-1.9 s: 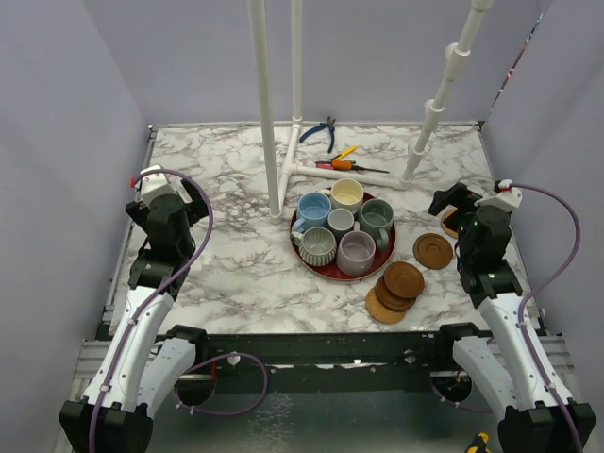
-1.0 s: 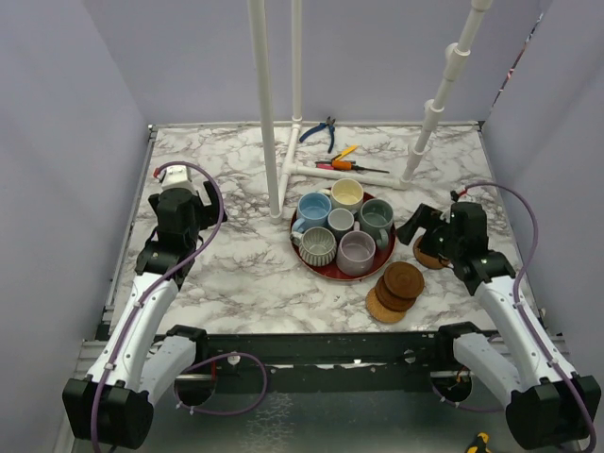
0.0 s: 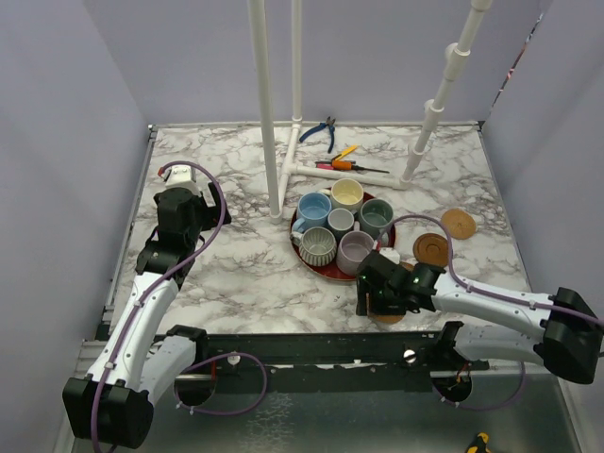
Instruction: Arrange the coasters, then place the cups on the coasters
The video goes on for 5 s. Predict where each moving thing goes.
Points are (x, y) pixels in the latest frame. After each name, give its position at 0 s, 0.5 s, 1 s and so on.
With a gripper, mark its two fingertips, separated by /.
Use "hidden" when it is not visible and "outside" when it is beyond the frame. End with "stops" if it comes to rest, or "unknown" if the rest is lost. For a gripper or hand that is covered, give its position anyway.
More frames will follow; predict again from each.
light woven coaster: (386, 305) (382, 306) (368, 310) (351, 310) (351, 310) (350, 310) (345, 309) (326, 308) (297, 307) (271, 302) (258, 301)
robot's left gripper: (189, 207)/(224, 201) (191, 208)/(226, 202) (193, 208)/(228, 203) (194, 209)/(229, 204) (195, 210)/(229, 205) (195, 210)/(229, 205) (195, 210)/(229, 205) (193, 210)/(228, 205) (183, 209)/(218, 201) (169, 208)/(205, 198) (167, 209)/(203, 197)
robot's right gripper: (358, 311)/(381, 311) (357, 309)/(377, 307) (334, 313)/(350, 308) (312, 295)/(332, 287) (349, 313)/(377, 307) (348, 311)/(371, 307) (343, 312)/(363, 307) (324, 310)/(342, 302) (295, 310)/(312, 299) (269, 306)/(285, 293) (254, 305)/(270, 291)

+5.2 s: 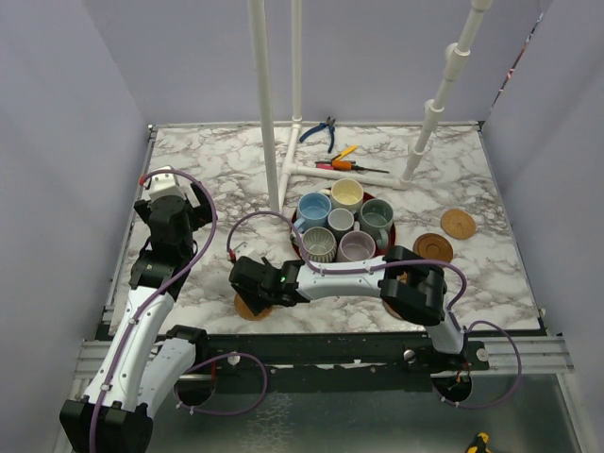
brown wooden coaster: (404, 288) (404, 288) (404, 288) (404, 288) (404, 288) (404, 288) (402, 288) (394, 292) (379, 299) (359, 304) (337, 308)
brown wooden coaster: (403, 301) (403, 301) (403, 301) (403, 301) (403, 301) (403, 301) (401, 301) (395, 305) (384, 312) (367, 317) (350, 315)
robot's left gripper: (167, 209)/(203, 198) (167, 209)/(203, 198) (167, 210)/(203, 198) (172, 210)/(208, 199) (175, 210)/(211, 200) (178, 210)/(213, 200) stops
robot's right gripper: (253, 306)/(268, 292) (248, 310)/(269, 290) (276, 297)/(305, 277) (347, 284)/(377, 278) (372, 285)/(400, 288) (374, 281)/(401, 285) (373, 282)/(396, 286) (365, 287)/(388, 290) (353, 300)/(374, 301) (333, 311)/(355, 308) (310, 318)/(331, 311)

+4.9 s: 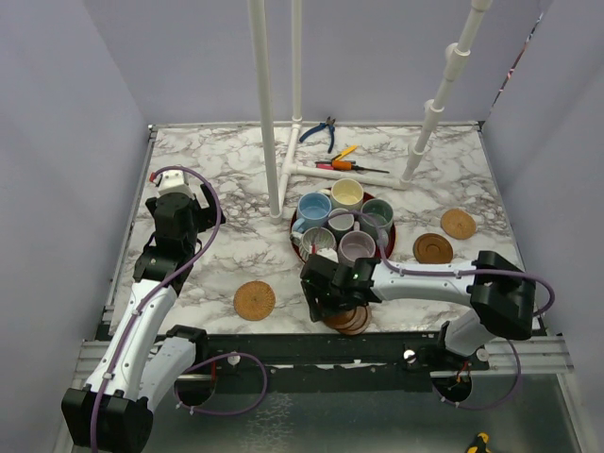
brown wooden coaster: (338, 308) (332, 310) (332, 310) (332, 310) (327, 310) (322, 310) (310, 310) (302, 310) stops
brown wooden coaster: (351, 315) (345, 315) (345, 315) (345, 315) (343, 315) stops
robot's right gripper: (312, 318)/(333, 311) (301, 312)/(326, 303) (339, 306)/(366, 305) (336, 309)/(358, 309) (331, 311)/(352, 311) (324, 309)/(343, 310) (316, 308)/(333, 308) (302, 303)/(319, 303) (292, 320)/(315, 312) (303, 330)/(329, 320) (301, 324)/(326, 315)

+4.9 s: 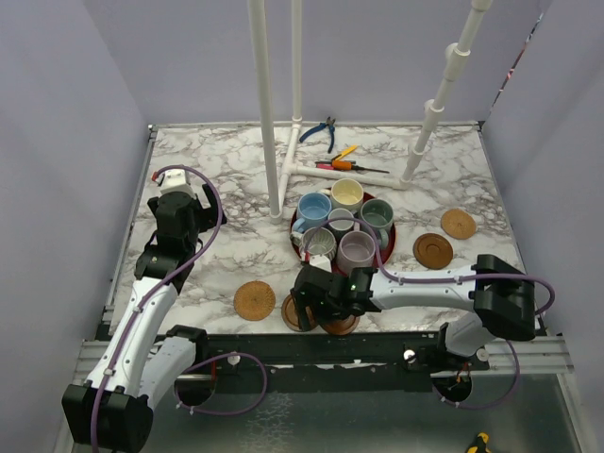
robot's right gripper: (300, 326)/(326, 317) (298, 319)/(322, 311) (290, 315)/(312, 306) (287, 324)/(311, 312) (289, 337)/(314, 324) (290, 335)/(318, 321) (292, 329)/(319, 316) (293, 327)/(320, 313) (293, 325)/(318, 311) (291, 324)/(318, 309) (292, 316)/(323, 302)

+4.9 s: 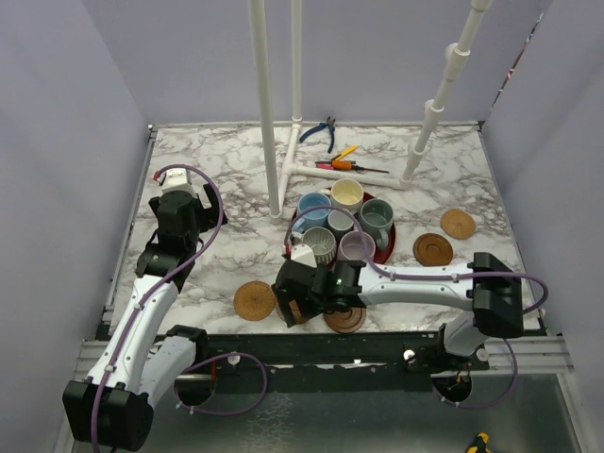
brown wooden coaster: (344, 313) (344, 313) (344, 313) (343, 312) (342, 311) (339, 307) stops
robot's right gripper: (288, 317)/(318, 302) (316, 312)/(345, 307) (311, 311)/(338, 308) (313, 311)/(339, 308) (311, 306)/(337, 304) (308, 303)/(333, 301) (307, 301)/(332, 297) (308, 298)/(336, 291) (336, 234)/(369, 231) (410, 210)/(437, 224) (411, 230)/(433, 245)

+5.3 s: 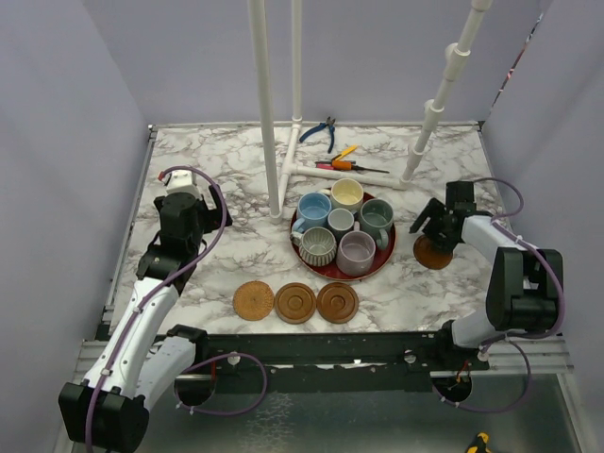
brown wooden coaster: (433, 251) (423, 270) (405, 285) (388, 300) (381, 306) stops
robot's left gripper: (189, 210)/(224, 203) (197, 210)/(233, 205) stops
robot's right gripper: (411, 232)/(430, 248) (405, 258)/(423, 276) (379, 273)/(397, 289) (371, 291)/(385, 303) (365, 299)/(378, 309) (362, 298)/(375, 309) (359, 299)/(372, 309) (361, 298)/(377, 309) (387, 250)/(413, 265) (436, 219)/(461, 240) (442, 215)/(464, 234)

